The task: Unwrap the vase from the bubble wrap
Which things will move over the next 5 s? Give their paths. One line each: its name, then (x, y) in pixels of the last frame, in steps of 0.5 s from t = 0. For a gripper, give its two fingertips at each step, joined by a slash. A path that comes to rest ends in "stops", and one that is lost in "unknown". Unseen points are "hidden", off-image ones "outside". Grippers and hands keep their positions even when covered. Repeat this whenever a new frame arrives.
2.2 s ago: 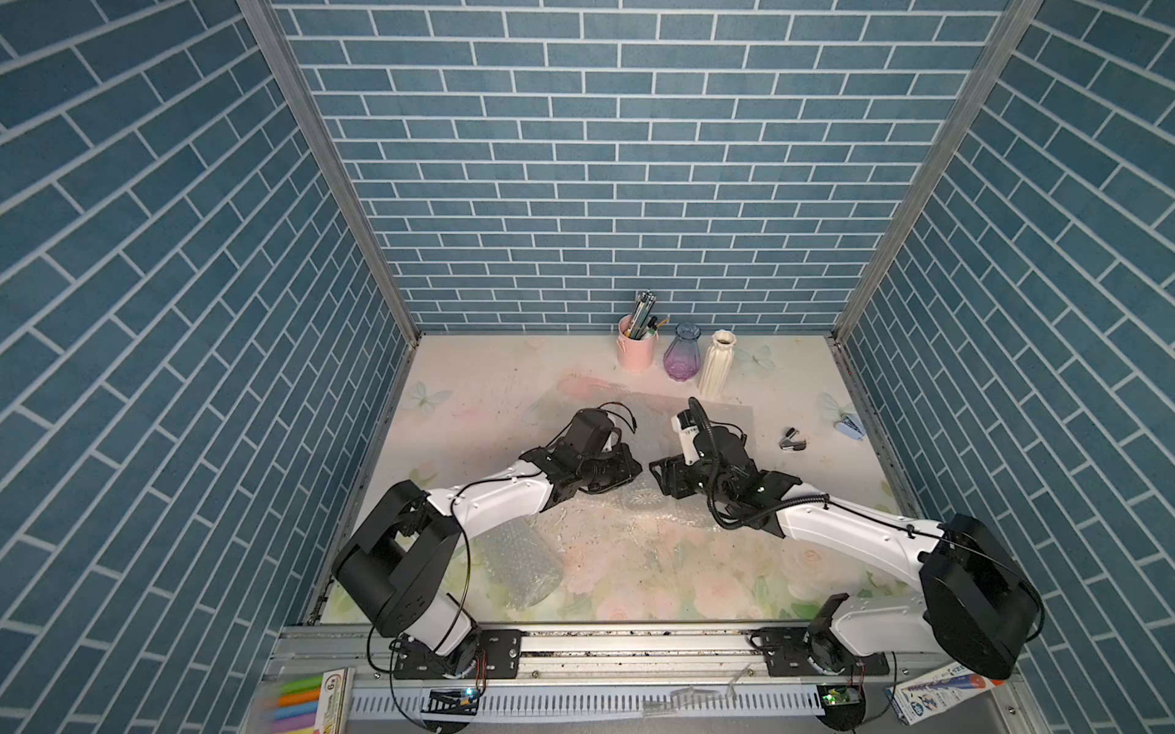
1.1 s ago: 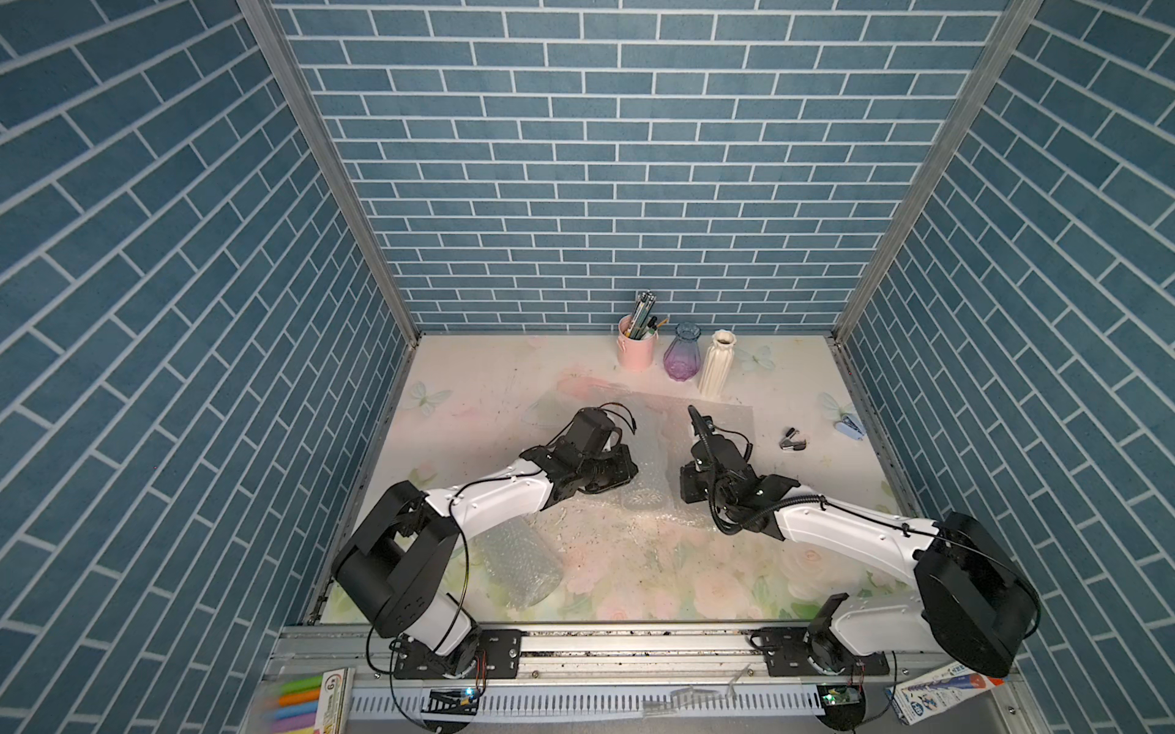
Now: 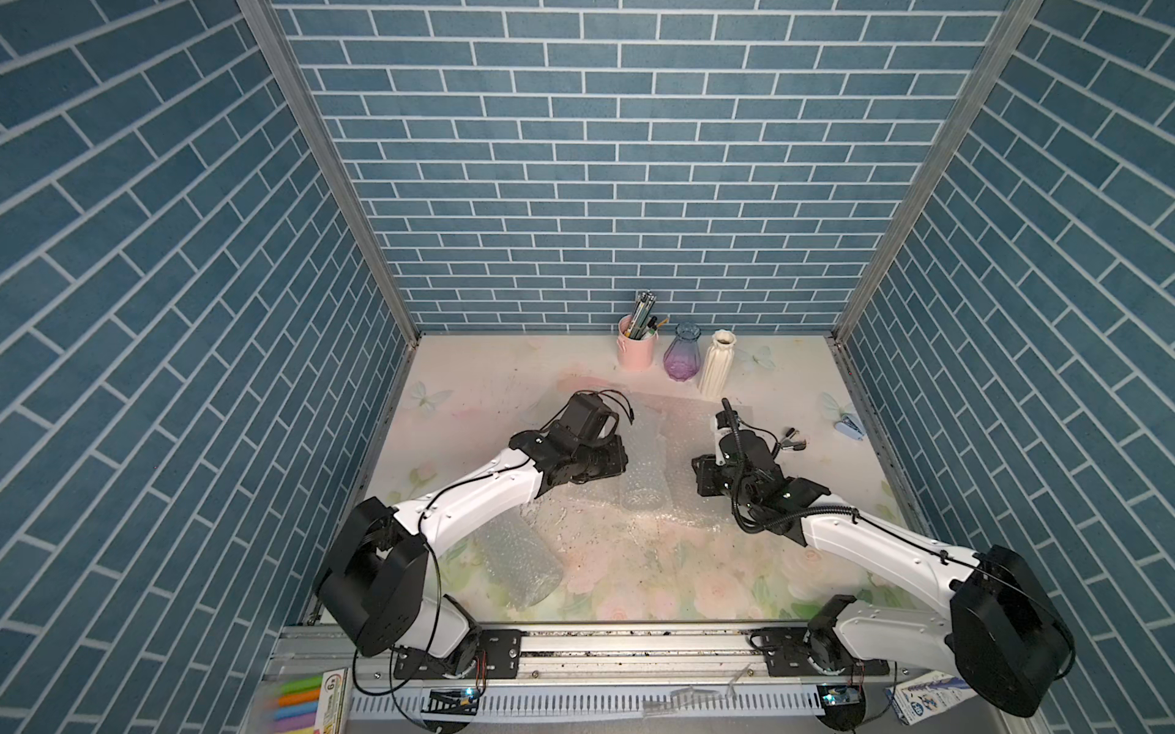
left gripper: (615, 475)/(626, 462) (617, 472)/(636, 466) (619, 470)/(646, 469) (621, 468)/(652, 472) (621, 468)/(652, 472) (621, 468)/(653, 472) (618, 469)/(651, 472) stops
right gripper: (694, 461)/(699, 494) (687, 461)/(692, 489) (680, 462)/(685, 484) (674, 460)/(682, 480) (670, 455)/(682, 480) (668, 454)/(683, 482) (677, 459)/(691, 484) (689, 461)/(699, 484) (671, 459)/(683, 481) stops

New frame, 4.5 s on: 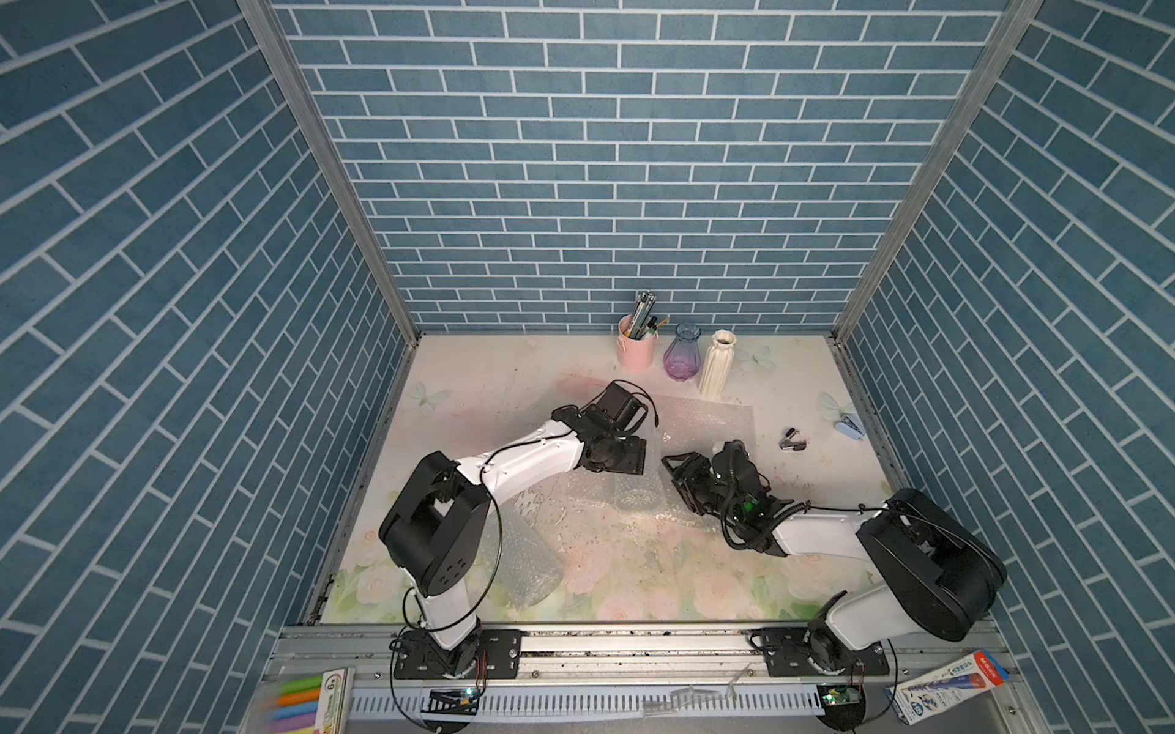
clear glass vase: (635, 462) (635, 462) (635, 462) (632, 462) (628, 462) (626, 462) (623, 462) (618, 462) (612, 461) stops
left gripper: (608, 472)/(643, 475) (608, 472)/(643, 475) (608, 472)/(643, 475) (597, 473)/(630, 475) (576, 475)/(608, 475) (595, 472)/(627, 475) (613, 469)/(646, 475) (610, 464)/(643, 470) (565, 452)/(595, 452) (596, 433)/(626, 437) (607, 428)/(638, 434)
right gripper: (663, 459)/(676, 484) (665, 456)/(678, 484) (666, 453)/(681, 483) (678, 462)/(692, 490) (694, 481)/(703, 499) (709, 469)/(713, 492) (725, 458)/(723, 485) (732, 453)/(728, 484) (727, 456)/(724, 487) stops

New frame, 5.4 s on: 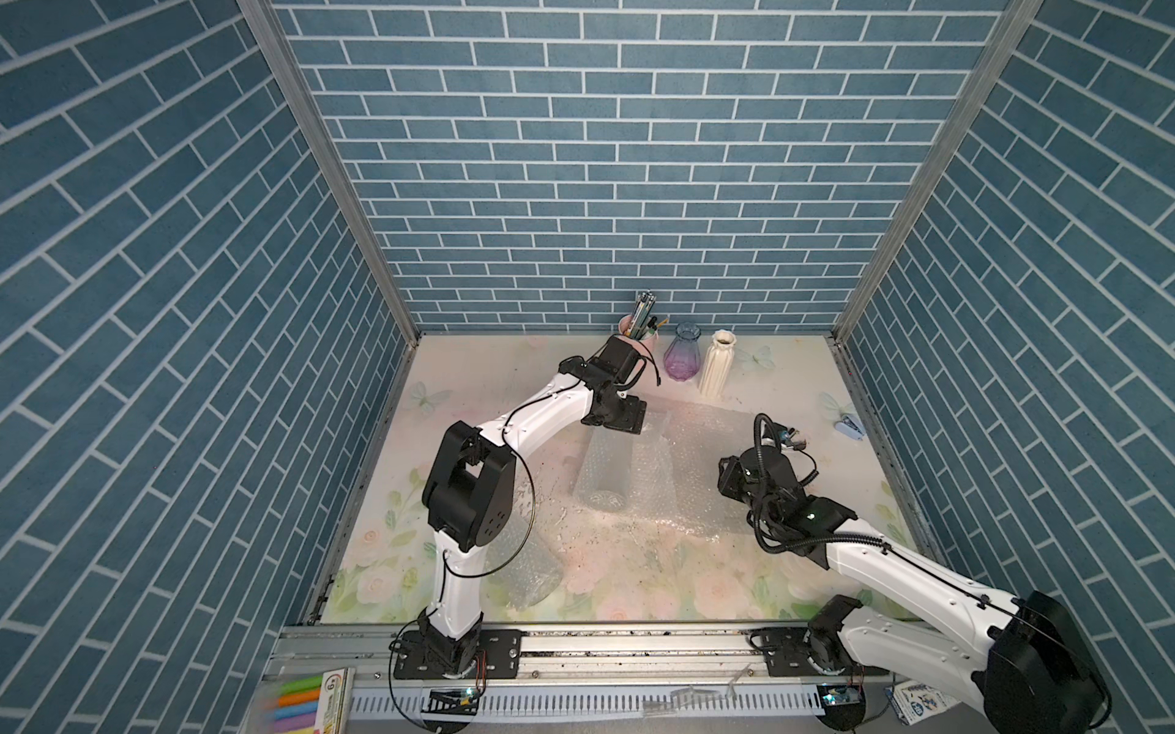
left gripper: (608, 428)/(639, 433) (625, 427)/(657, 433) (627, 424)/(658, 429) (609, 421)/(640, 426) (608, 424)/(638, 430) (615, 426)/(646, 432) (613, 427)/(644, 433) (613, 423)/(644, 429) (610, 411)/(643, 418) (599, 431)/(631, 438) (589, 451)/(619, 457)

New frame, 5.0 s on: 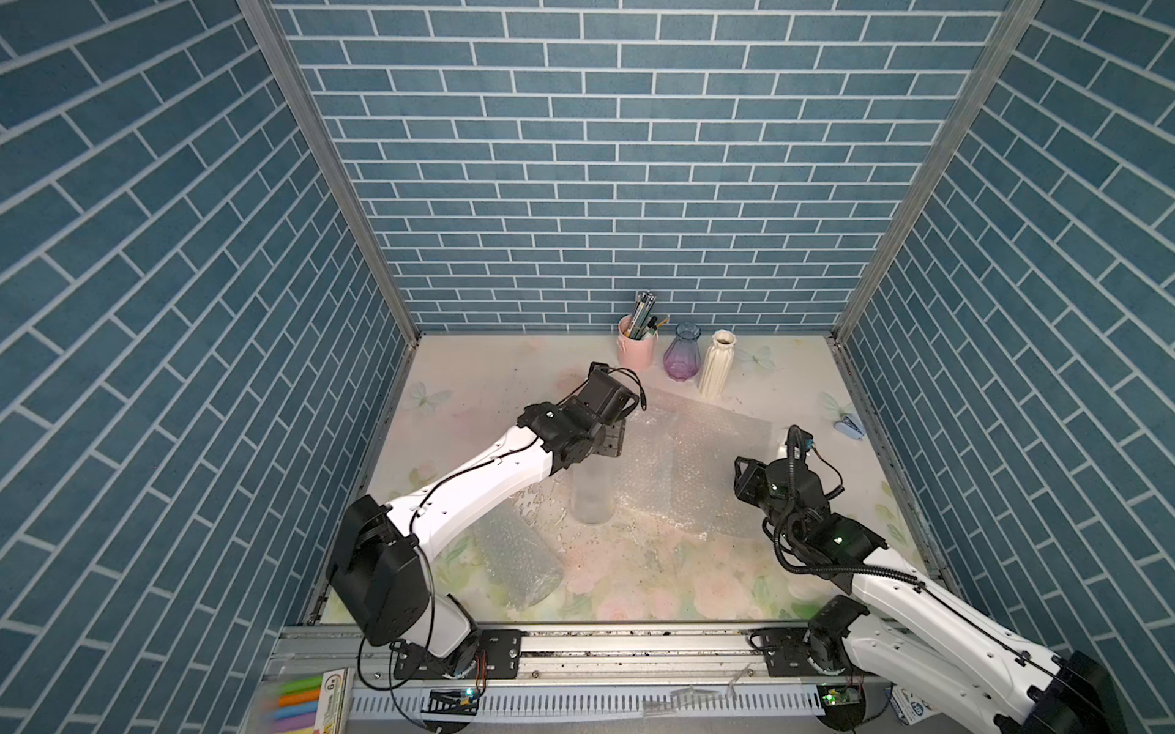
clear glass vase: (595, 479) (589, 453) (572, 424) (538, 391) (537, 367) (543, 353) stops
left gripper: (589, 451)/(619, 457) (580, 432)/(608, 436) (562, 404)/(589, 406) (529, 363)/(554, 361) (528, 342)/(553, 340) (536, 332)/(560, 330) (537, 328)/(561, 327) (526, 331)/(553, 328) (497, 394)/(526, 386) (478, 499)/(525, 476) (466, 543)/(532, 504)
right gripper: (736, 459)/(736, 494) (737, 462)/(736, 497) (727, 462)/(727, 496) (698, 455)/(705, 490) (672, 437)/(684, 472) (659, 426)/(672, 460) (660, 421)/(675, 456) (669, 419)/(683, 456) (685, 432)/(700, 468) (687, 443)/(701, 477) (687, 444)/(701, 479)

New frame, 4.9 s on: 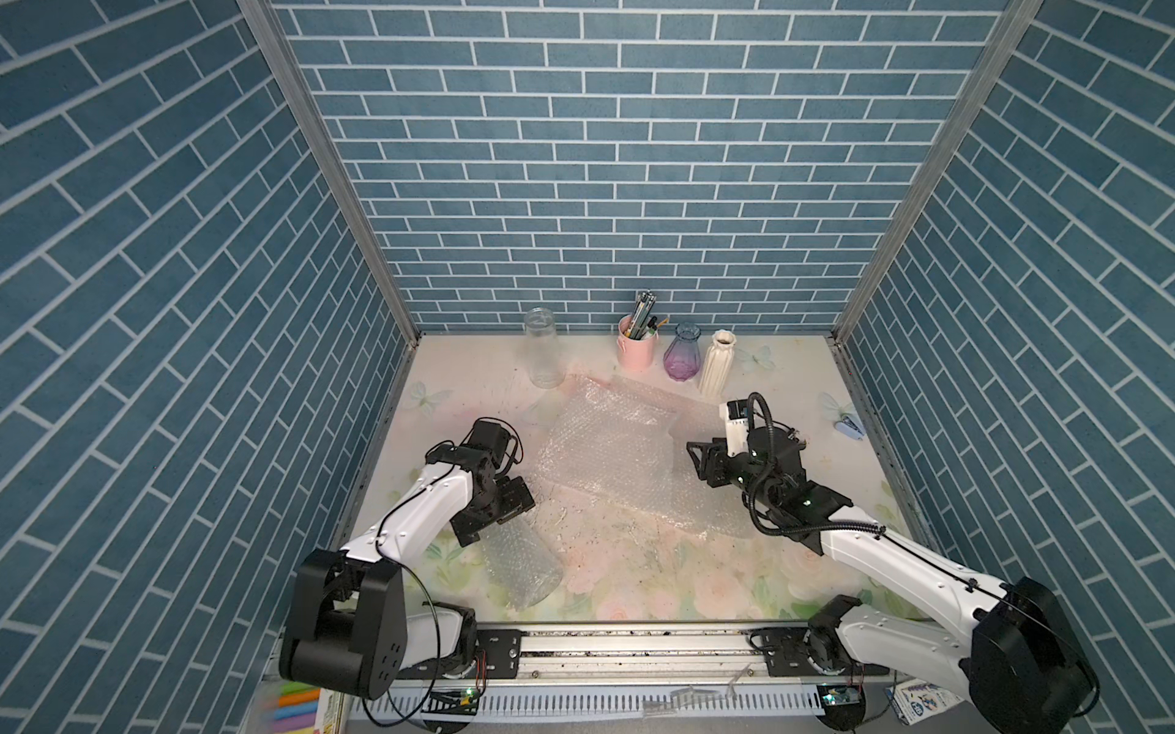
greyish bubble-wrapped vase: (514, 545) (514, 552) (523, 521) (586, 490) (625, 471) (620, 478) (616, 486) (628, 477) (640, 468) (647, 464) (651, 463)
left gripper: (464, 543)/(532, 503) (472, 541)/(529, 510) (483, 497)/(538, 481) (557, 461)/(610, 459) (602, 439)/(653, 445) (593, 448)/(643, 449) (584, 459)/(635, 453) (593, 451)/(647, 443) (602, 444)/(660, 433) (613, 440)/(673, 428) (624, 440)/(686, 426)
right gripper: (687, 444)/(701, 479) (687, 446)/(701, 479) (692, 442)/(703, 477) (705, 439)/(712, 474) (710, 441)/(716, 475) (702, 446)/(707, 476) stops

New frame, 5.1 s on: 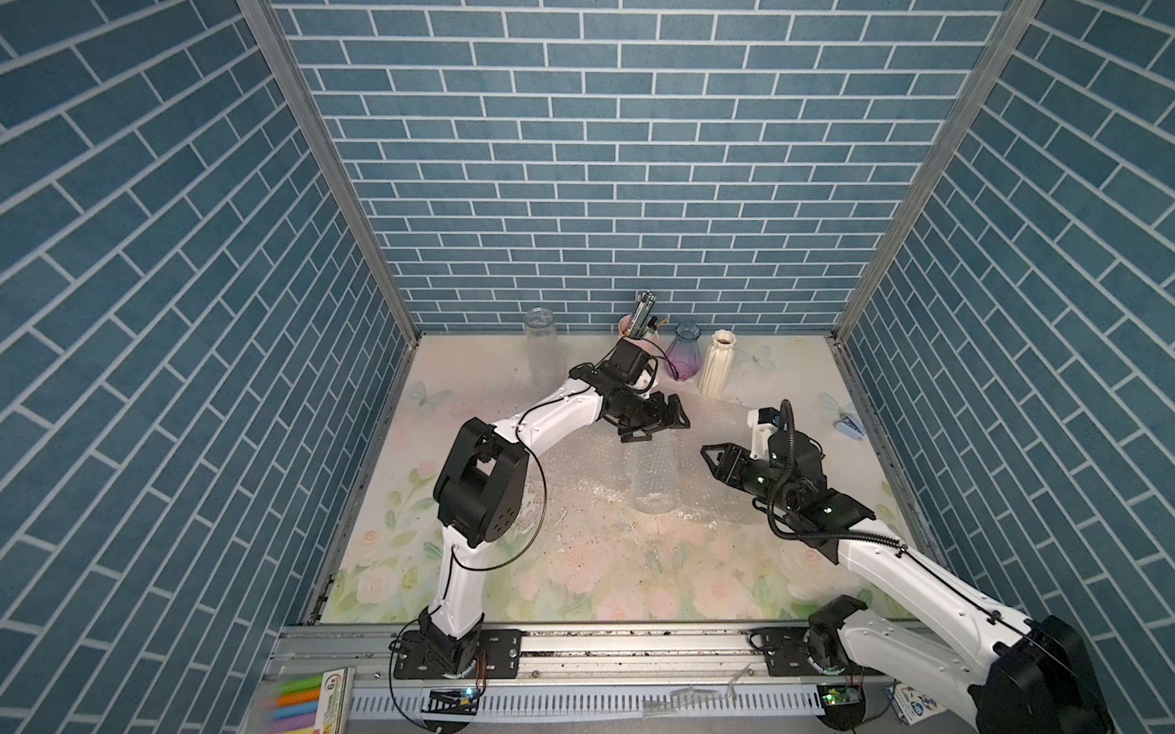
left gripper: (626, 440)/(688, 426) (634, 428)/(699, 413) (627, 423)/(693, 409) (582, 446)/(643, 436) (571, 466)/(630, 457) (567, 476)/(628, 467) stops
right gripper: (701, 448)/(714, 475) (708, 456)/(721, 483) (710, 464)/(722, 490) (686, 469)/(700, 491) (668, 469)/(681, 491) (655, 469)/(669, 491) (643, 464)/(658, 486) (647, 466)/(662, 488) (651, 470)/(664, 492) (646, 471)/(659, 492) (641, 470)/(652, 490)

